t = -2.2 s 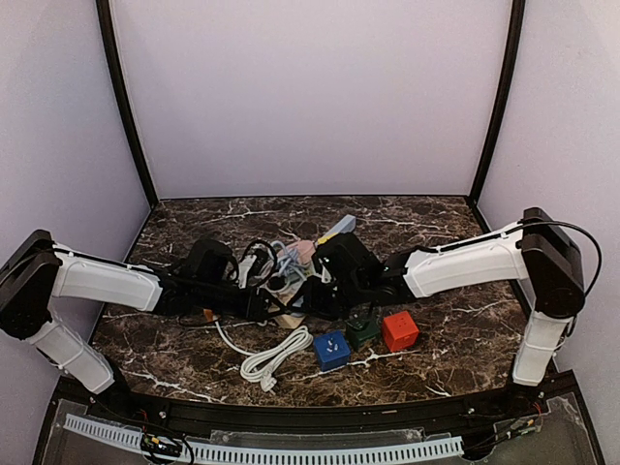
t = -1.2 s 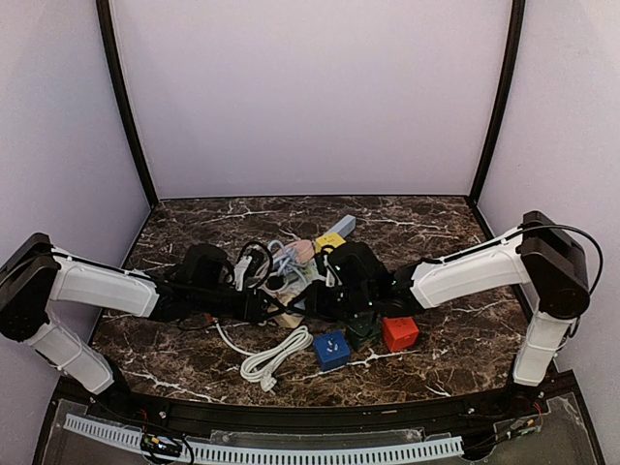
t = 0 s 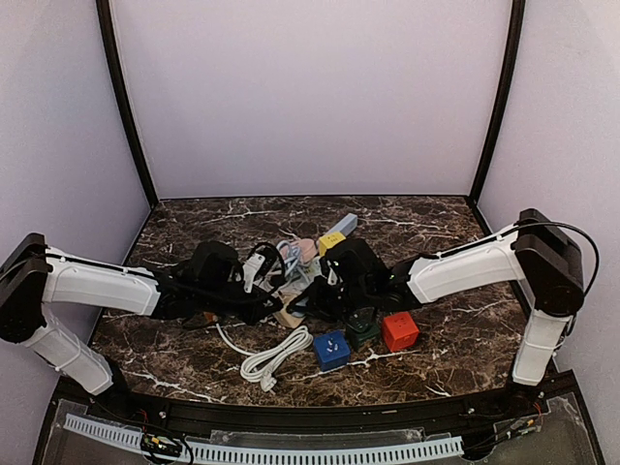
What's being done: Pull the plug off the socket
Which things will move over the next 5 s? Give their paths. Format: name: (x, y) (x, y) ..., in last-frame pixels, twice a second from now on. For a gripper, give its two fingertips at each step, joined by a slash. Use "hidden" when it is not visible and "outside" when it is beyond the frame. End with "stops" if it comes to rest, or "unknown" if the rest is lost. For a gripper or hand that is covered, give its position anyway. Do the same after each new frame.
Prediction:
left gripper: (282, 308)/(279, 300) (285, 308)/(282, 300) (289, 308)/(285, 299) (290, 313)/(286, 305) (290, 319)/(286, 310) (291, 320)/(287, 312) (290, 322)/(286, 314) (286, 323)/(282, 314) (287, 319)/(284, 310) (291, 310)/(288, 302) (292, 307)/(289, 299)

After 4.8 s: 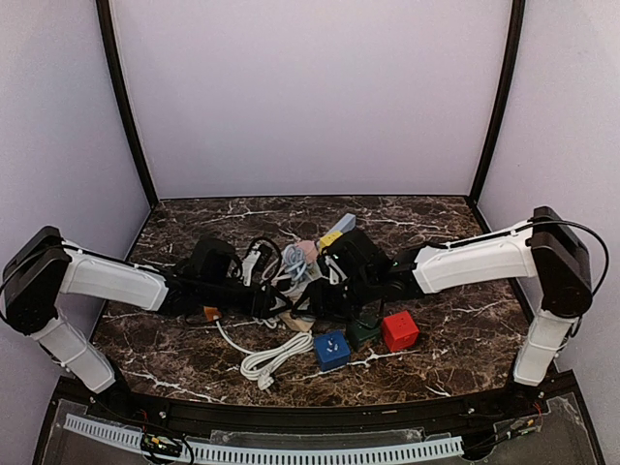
light blue plug: (307, 308) (307, 309) (308, 309) (311, 309) (314, 308) (315, 308) stops
right gripper: (294, 314)/(297, 304) (296, 316)/(300, 305) (298, 317)/(302, 305) (301, 317)/(305, 306) (304, 315)/(308, 304) (307, 314)/(310, 303) (309, 313)/(312, 302) stops

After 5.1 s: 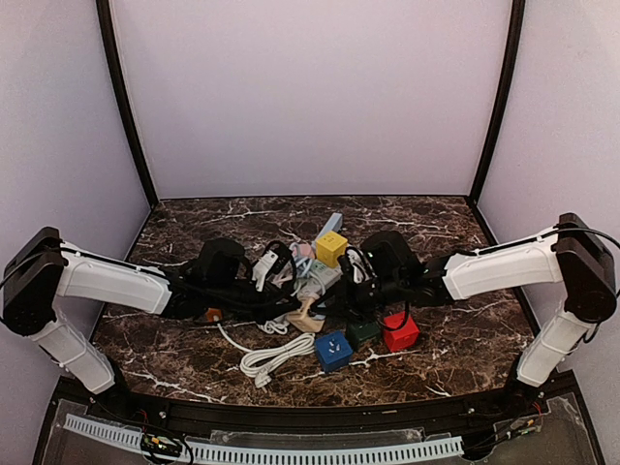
beige cube socket: (306, 316) (298, 316) (290, 316) (282, 318) (281, 320) (279, 323) (278, 324) (280, 326) (288, 319) (295, 301) (294, 299)
light blue plug: (320, 308) (311, 307) (302, 306) (293, 307) (291, 310) (290, 312) (288, 313) (289, 315) (296, 309) (304, 293) (303, 291)
yellow cube socket: (330, 248) (330, 252) (329, 257) (329, 266) (331, 267) (332, 267) (331, 267) (329, 268) hidden hidden hidden
light blue power strip: (324, 240) (323, 244) (322, 249) (322, 254) (322, 255) (322, 256) (323, 257) (324, 256) (332, 253) (345, 247) (346, 247)
pink round socket: (300, 255) (300, 260) (300, 264) (301, 271) hidden hidden hidden hidden hidden hidden hidden
left gripper: (300, 306)/(295, 297) (291, 303)/(290, 295) (282, 301)/(285, 293) (274, 300)/(281, 294) (272, 302)/(279, 295) (270, 304)/(277, 297) (269, 304)/(276, 297) (272, 301)/(277, 293) (270, 293)/(272, 285) (260, 285)/(261, 277) (280, 307)/(276, 297)
right gripper: (313, 312)/(316, 302) (311, 313)/(313, 304) (308, 315)/(310, 305) (302, 324)/(308, 314) (296, 326)/(299, 311) (289, 328)/(291, 308) (285, 327)/(288, 307) (285, 327)/(288, 307) (289, 319)/(291, 302) (294, 300)/(293, 288) (291, 297)/(290, 284)

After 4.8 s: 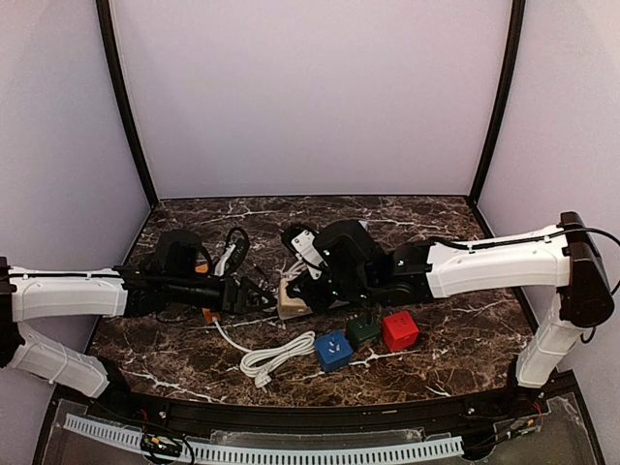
light blue power strip: (346, 247) (346, 247) (347, 248) (350, 248) (352, 248) (355, 248) (358, 248) (359, 247) (362, 247) stops
left gripper: (276, 306)/(274, 296) (288, 310)/(281, 298) (294, 306)/(287, 294) (296, 304)/(290, 291) (295, 304)/(289, 291) (293, 305)/(288, 293) (292, 307)/(286, 294) (292, 310)/(284, 295) (287, 306)/(281, 294) stops

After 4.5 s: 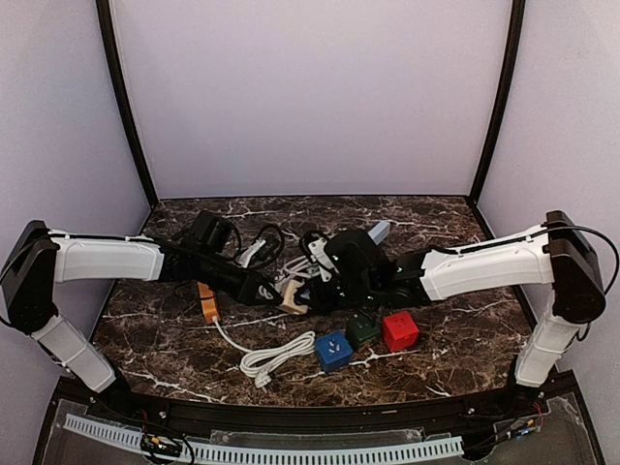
left gripper: (283, 303)/(279, 293) (287, 306)/(282, 294) (291, 308)/(285, 295) (292, 311)/(285, 296) (291, 313)/(282, 298) (294, 309)/(285, 294) stops

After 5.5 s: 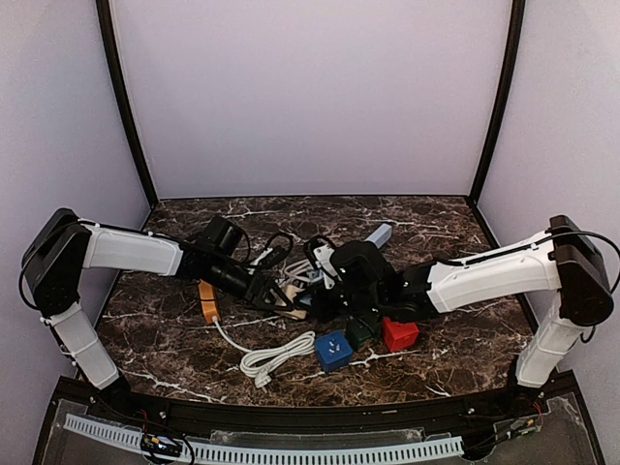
beige cube socket: (293, 302) (293, 302) (293, 302) (294, 301) (289, 299) (288, 299) (287, 298) (286, 297) (286, 293) (289, 290) (292, 290)
light blue plug: (306, 299) (307, 299) (307, 299) (308, 298) (301, 296) (299, 293) (298, 292) (297, 291) (299, 289) (305, 287) (309, 287)
left gripper: (294, 309)/(287, 295) (294, 309)/(287, 295) (294, 309)/(288, 295) (294, 309)/(288, 295) (292, 308)/(284, 294) (290, 307)/(283, 293) (289, 306)/(282, 292) (288, 305)/(281, 291) (288, 299)/(281, 287) (290, 294)/(283, 282) (293, 294)/(286, 282)
right gripper: (296, 306)/(299, 294) (297, 306)/(300, 294) (298, 306)/(300, 294) (299, 305)/(301, 293) (297, 308)/(298, 293) (295, 308)/(301, 292) (294, 307)/(301, 290) (293, 304)/(299, 288) (292, 297)/(296, 284) (296, 293)/(300, 281) (299, 293)/(303, 281)

